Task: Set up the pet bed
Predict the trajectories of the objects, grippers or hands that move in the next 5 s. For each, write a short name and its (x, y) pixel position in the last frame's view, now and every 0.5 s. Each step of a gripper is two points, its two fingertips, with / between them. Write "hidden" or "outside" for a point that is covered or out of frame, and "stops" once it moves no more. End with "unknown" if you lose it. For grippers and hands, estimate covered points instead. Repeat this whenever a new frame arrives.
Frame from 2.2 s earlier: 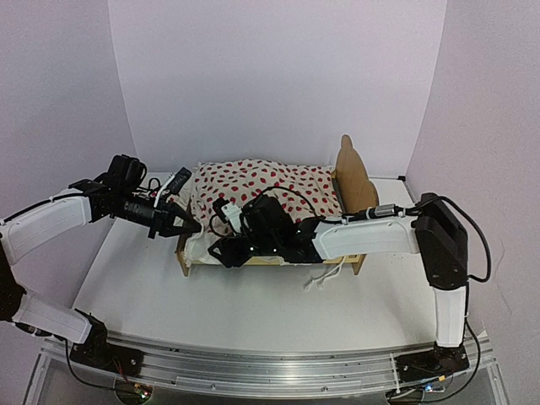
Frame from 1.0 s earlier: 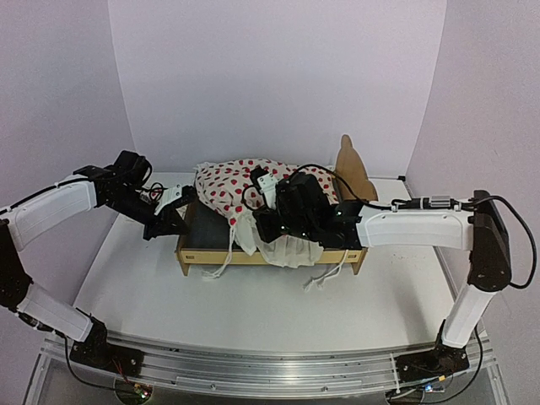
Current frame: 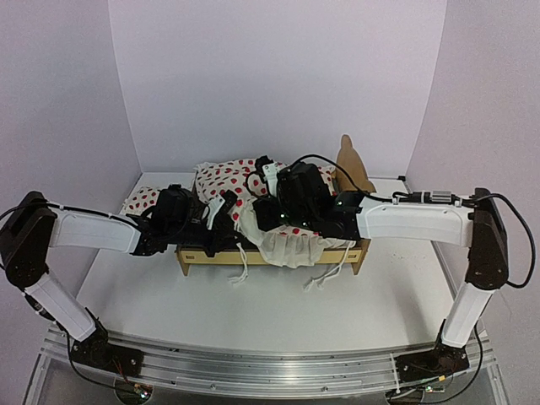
robot's left gripper: (241, 236)/(242, 238) (236, 237)/(238, 240) (234, 239)/(234, 239) (234, 239)/(234, 239) (240, 239)/(240, 239) (241, 237)/(241, 237) (241, 236)/(241, 236) (235, 233)/(235, 233) (215, 231)/(215, 231) (208, 202)/(208, 202) (210, 191)/(210, 191)
robot's right gripper: (255, 205)/(255, 205) (257, 204)/(257, 204) (262, 202)/(262, 202) (264, 213)/(270, 211) (266, 243)/(274, 234) (238, 251)/(242, 246) (234, 245)/(237, 241) (238, 245)/(238, 244) (253, 249)/(254, 249) (249, 238)/(249, 238) (245, 237)/(245, 237)

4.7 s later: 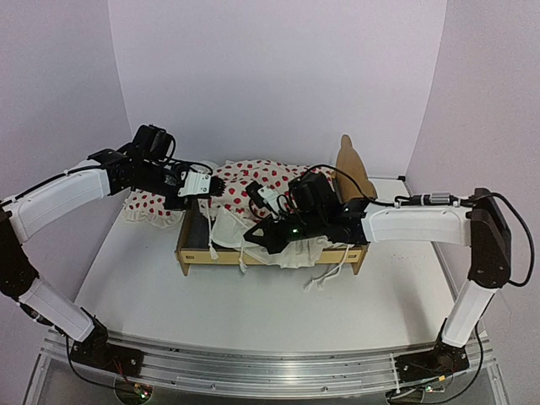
robot's left gripper: (209, 196)/(209, 196) (209, 190)/(209, 191) (209, 188)/(209, 188) (206, 206)/(206, 206) (211, 215)/(211, 215) (223, 216)/(223, 216) (226, 227)/(226, 230) (199, 210)/(199, 229) (203, 236)/(203, 244) (213, 249)/(213, 249) (220, 262)/(220, 262)
robot's right gripper: (246, 238)/(247, 237) (244, 237)/(245, 237) (243, 237)/(244, 236) (246, 242)/(246, 242) (247, 247)/(247, 247) (247, 249)/(247, 249) (248, 251)/(248, 250) (249, 252)/(249, 251) stops

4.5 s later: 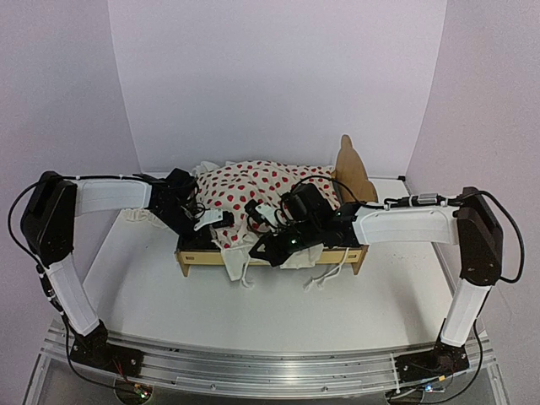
robot's left gripper: (215, 250)/(215, 250) (220, 262)/(220, 262) (223, 254)/(221, 263) (215, 247)/(212, 262) (207, 231)/(202, 248) (219, 246)/(213, 268) (224, 260)/(224, 260) (192, 249)/(192, 249) (178, 249)/(178, 249) (186, 226)/(183, 245) (207, 221)/(210, 240)
robot's right gripper: (251, 254)/(252, 254) (252, 255)/(252, 254) (253, 256)/(253, 256) (252, 258)/(253, 258) (237, 281)/(237, 280) (221, 296)/(229, 286) (301, 229)/(313, 224) (329, 241)/(343, 235) (334, 242)/(348, 236) (340, 230)/(355, 225) (331, 209)/(344, 206)

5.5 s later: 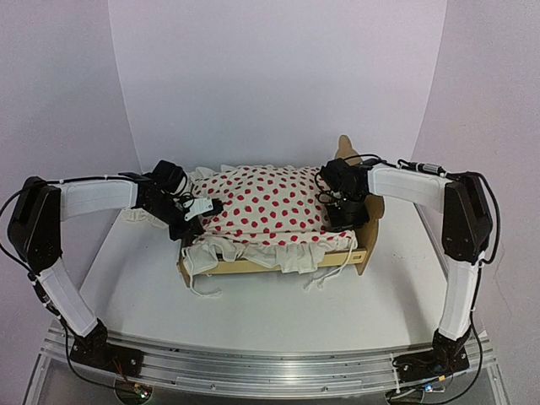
robot's left gripper: (201, 233)/(201, 233) (195, 228)/(196, 245) (213, 235)/(210, 262) (220, 248)/(220, 255) (212, 250)/(212, 250) (200, 258)/(200, 258) (207, 249)/(201, 271) (229, 222)/(227, 245) (235, 222)/(234, 245) (236, 221)/(236, 244) (257, 238)/(254, 261)
robot's right gripper: (338, 231)/(348, 229) (336, 227)/(348, 224) (325, 231)/(342, 227) (309, 250)/(321, 248) (331, 248)/(332, 248) (327, 252)/(331, 251) (347, 266)/(361, 266) (326, 276)/(341, 280) (315, 271)/(329, 277) (327, 276)/(330, 277) (339, 298)/(339, 298)

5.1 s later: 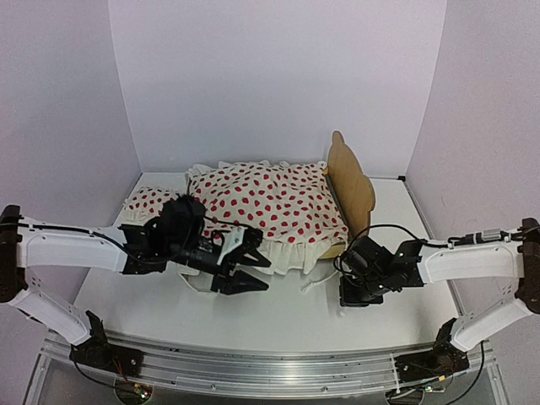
robot's left gripper: (269, 264)/(267, 286) (290, 289)/(299, 307) (306, 281)/(317, 295) (306, 285)/(306, 286) (303, 286)/(303, 286) (299, 290)/(299, 290) (314, 281)/(314, 281) (328, 287)/(328, 287) (330, 281)/(333, 303) (336, 281)/(336, 304) (343, 280)/(344, 286)
robot's right gripper: (343, 300)/(343, 300) (349, 309)/(354, 309) (350, 303)/(363, 302) (354, 292)/(368, 289) (344, 286)/(357, 281) (343, 291)/(343, 291) (367, 304)/(367, 304) (359, 299)/(360, 299) (354, 301)/(354, 301) (344, 290)/(344, 290) (341, 288)/(341, 288)

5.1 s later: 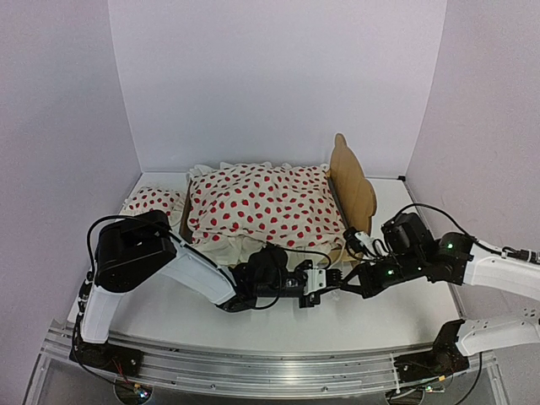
robot's left gripper: (343, 282)/(344, 284) (330, 279)/(330, 279) (320, 278)/(320, 278) (318, 281)/(318, 281) (317, 286)/(320, 301) (330, 260)/(341, 272) (333, 259)/(342, 264) (336, 260)/(336, 260) (329, 264)/(329, 264) (327, 272)/(327, 272) (314, 290)/(316, 301)
robot's right gripper: (340, 287)/(341, 287) (351, 293)/(364, 288) (333, 299)/(348, 293) (341, 292)/(342, 292) (353, 294)/(354, 294) (351, 289)/(351, 289) (351, 288)/(351, 288) (351, 278)/(352, 278) (337, 266)/(337, 266) (325, 261)/(325, 261) (319, 264)/(319, 264)

